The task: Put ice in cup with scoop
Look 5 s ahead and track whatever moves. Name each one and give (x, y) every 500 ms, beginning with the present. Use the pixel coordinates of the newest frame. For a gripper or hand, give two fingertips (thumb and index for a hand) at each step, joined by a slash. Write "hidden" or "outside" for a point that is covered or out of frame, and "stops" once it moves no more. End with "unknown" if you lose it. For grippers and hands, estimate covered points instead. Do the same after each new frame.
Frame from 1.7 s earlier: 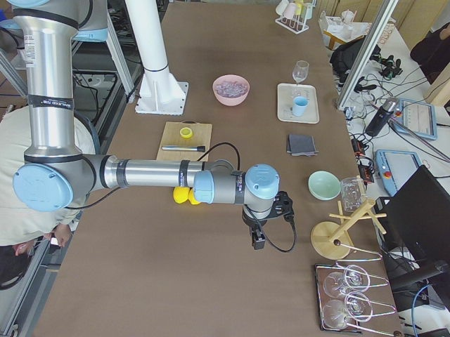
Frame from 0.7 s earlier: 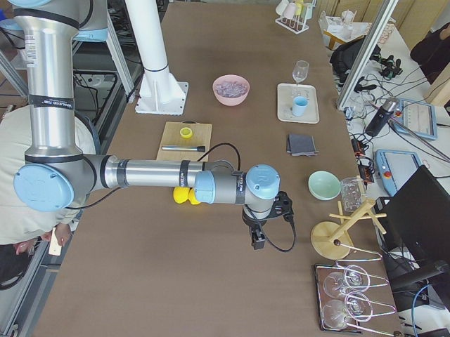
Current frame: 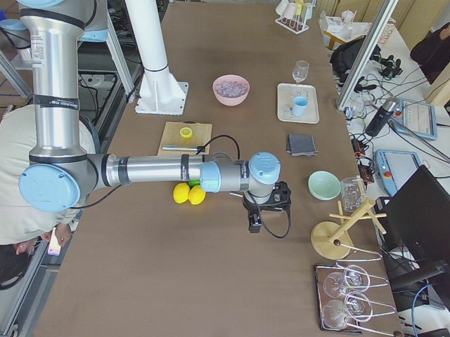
smartphone: (54, 242) (54, 241) (54, 241) (54, 241) (55, 242) (56, 242) (33, 229) (11, 216) hidden hidden hidden
hand on the right: (46, 239)/(61, 245) (46, 238)/(60, 245) (46, 238)/(60, 245) (46, 238)/(61, 245) (47, 238)/(61, 245) (48, 237)/(61, 245) (32, 229)/(43, 235) (17, 220)/(25, 225) outside outside outside
robot's right gripper: (248, 205)/(251, 228) (244, 189)/(245, 209) (244, 191)/(242, 211) (243, 187)/(240, 206) (245, 186)/(243, 204) (246, 185)/(243, 202) (243, 187)/(240, 203) (241, 185)/(238, 199) (239, 190)/(236, 202) (238, 194)/(236, 203) (238, 195)/(237, 199)

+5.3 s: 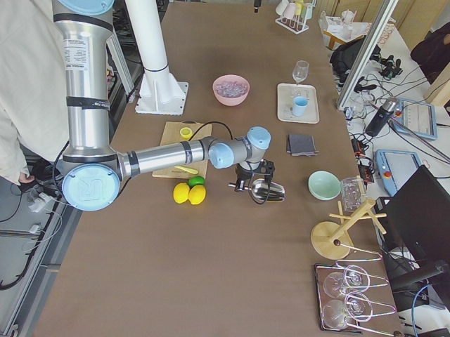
metal scoop: (262, 190) (264, 162) (264, 146) (263, 136) (254, 132) (247, 122) (240, 109) (234, 97) (236, 88) (234, 86) (232, 86)
hand on the right: (33, 178)/(25, 183) (48, 149)/(41, 152) outside outside outside outside outside outside outside outside outside
robot's left gripper: (257, 7)/(255, 13) (261, 20)/(256, 25) (259, 29)/(252, 33) (260, 34)/(251, 37) (258, 37)/(249, 40) (255, 43)/(244, 44) (251, 48)/(239, 47) (250, 52)/(236, 52) (250, 56)/(236, 54) (245, 63)/(231, 62) (244, 68)/(230, 68)
robot's right gripper: (237, 188)/(237, 192) (238, 169)/(238, 173) (242, 151)/(243, 155) (243, 150)/(246, 153) (241, 150)/(246, 151) (232, 133)/(237, 134) (228, 123)/(233, 123) (234, 112)/(239, 112) (236, 103)/(240, 103) (230, 99)/(234, 99) (228, 96)/(233, 96)

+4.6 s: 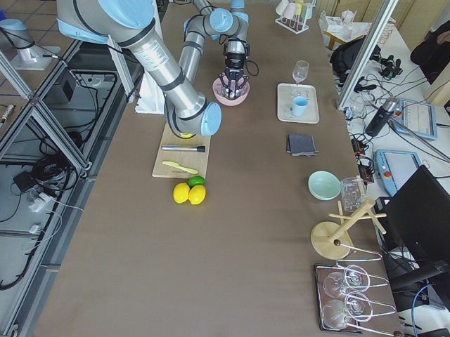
robot's left gripper: (244, 65)/(230, 65) (245, 69)/(230, 70) (247, 75)/(232, 75) (245, 78)/(231, 78) (246, 78)/(231, 78) (247, 82)/(233, 82) (244, 87)/(230, 86) stops

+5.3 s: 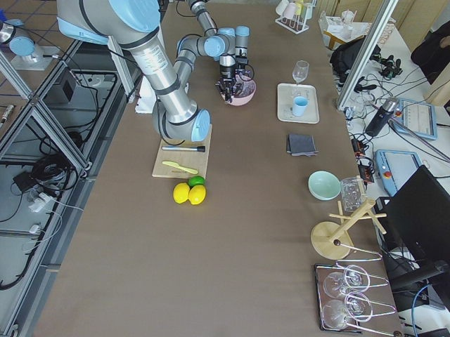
metal scoop: (233, 89) (233, 89) (233, 89) (232, 87) (230, 84) (234, 84) (244, 88) (254, 91) (270, 96) (280, 99) (283, 98)
robot's left gripper: (244, 89)/(230, 88) (244, 89)/(230, 88) (244, 90)/(230, 88) (244, 89)/(230, 87) (245, 88)/(230, 86) (247, 84)/(232, 83) (250, 75)/(236, 74) (252, 66)/(238, 66) (255, 57)/(241, 58) (263, 49)/(250, 53) (270, 38)/(260, 45)
robot's right gripper: (227, 102)/(231, 102) (228, 102)/(231, 102) (228, 101)/(231, 101) (227, 100)/(231, 101) (224, 99)/(227, 100) (222, 90)/(226, 91) (223, 93)/(226, 94) (232, 103)/(235, 105) (245, 107)/(248, 109) (260, 102)/(262, 105) (264, 100)/(267, 102)

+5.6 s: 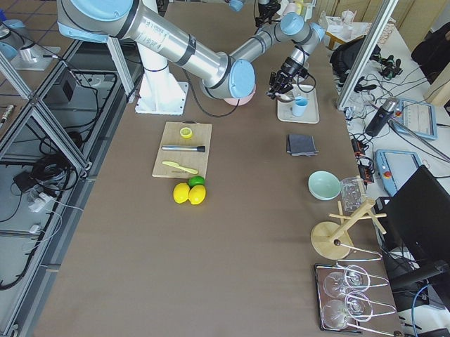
metal scoop: (287, 97) (287, 97) (288, 97) (289, 96) (291, 95) (282, 118) (273, 142) (265, 163) (260, 164) (256, 165) (252, 166)
robot's left gripper: (269, 28)/(261, 35) (263, 18)/(257, 24) (257, 3)/(254, 8) outside/(252, 2) stops
robot's right gripper: (267, 97)/(270, 99) (271, 96)/(274, 98) (273, 95)/(275, 97) (273, 94)/(276, 96) (274, 96)/(277, 98) (259, 111)/(262, 113) (241, 137)/(242, 140) (239, 163)/(239, 167) (237, 164)/(236, 167) (230, 161)/(229, 164) (227, 164)/(226, 167)

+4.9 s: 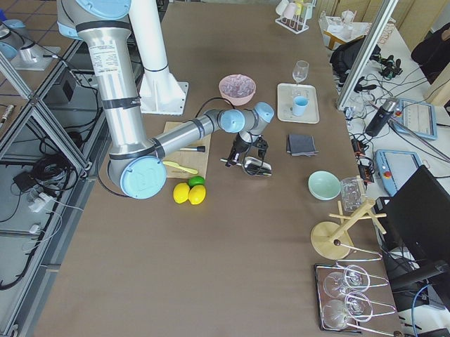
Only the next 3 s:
robot's right gripper: (227, 163)/(226, 167) (229, 159)/(227, 169) (241, 146)/(238, 161) (247, 154)/(247, 173) (243, 194)/(248, 217) (233, 216)/(237, 241) (233, 220)/(238, 245)

